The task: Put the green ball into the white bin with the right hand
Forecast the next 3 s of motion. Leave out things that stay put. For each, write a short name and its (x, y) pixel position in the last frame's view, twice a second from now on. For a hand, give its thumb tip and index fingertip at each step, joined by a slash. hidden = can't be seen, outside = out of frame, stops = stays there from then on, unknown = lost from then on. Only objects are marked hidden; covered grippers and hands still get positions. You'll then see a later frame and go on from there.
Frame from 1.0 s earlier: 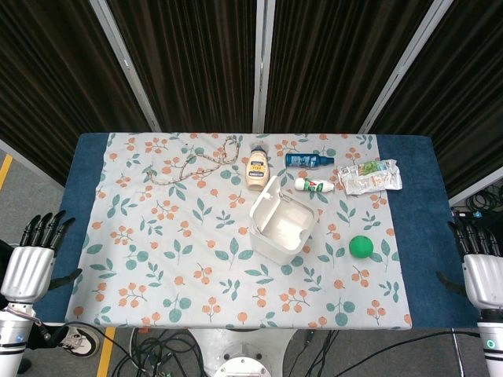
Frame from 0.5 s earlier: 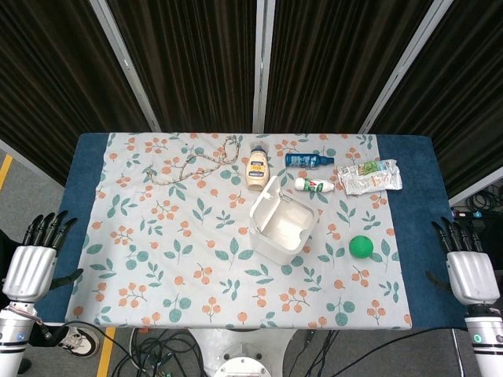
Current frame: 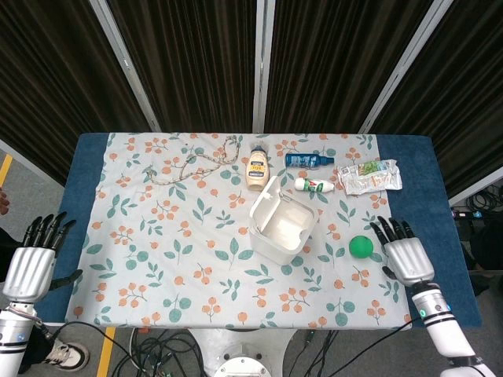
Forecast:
green ball: (361, 247) (361, 247) (361, 249) (353, 236) (313, 224) (284, 220) (280, 222)
right robot hand: (384, 268)/(371, 223) (365, 263)/(353, 226) (361, 261)/(353, 235) (352, 249)/(344, 222) (315, 238)/(304, 210) (309, 239)/(291, 198) (355, 245)/(348, 196)

